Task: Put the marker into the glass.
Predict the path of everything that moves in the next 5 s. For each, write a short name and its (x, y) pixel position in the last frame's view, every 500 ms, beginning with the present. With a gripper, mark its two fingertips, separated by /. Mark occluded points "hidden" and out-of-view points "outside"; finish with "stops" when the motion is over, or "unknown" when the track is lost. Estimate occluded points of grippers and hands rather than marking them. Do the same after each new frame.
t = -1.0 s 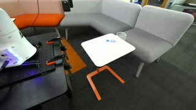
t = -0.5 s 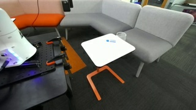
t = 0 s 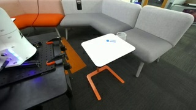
blue and white marker: (111, 41) (111, 41) (111, 41) (111, 41) (111, 41) (111, 41) (111, 41) (111, 39) (113, 34) (117, 29) (120, 25)
gripper: (81, 9)/(80, 7) (93, 20)/(93, 17) (102, 30)/(101, 25) (109, 33)/(108, 29) (110, 36)/(110, 32) (109, 40)/(109, 35) (109, 41)/(110, 38) (109, 41)/(109, 40) (107, 33)/(108, 32) (114, 27)/(115, 26) (117, 22)/(118, 21)

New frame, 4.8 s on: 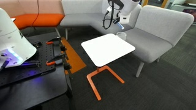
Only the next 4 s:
blue and white marker: (120, 25) (121, 25) (120, 27) (120, 29) (120, 31) (120, 33) (121, 37) (122, 39) (122, 39)
gripper: (116, 23)/(117, 22) (118, 22)/(119, 21) (117, 24)/(119, 23) (116, 25)/(118, 24) (117, 27)/(119, 26) (117, 28)/(119, 28) (115, 29)/(119, 27) (112, 28)/(121, 23) (111, 25)/(120, 19)

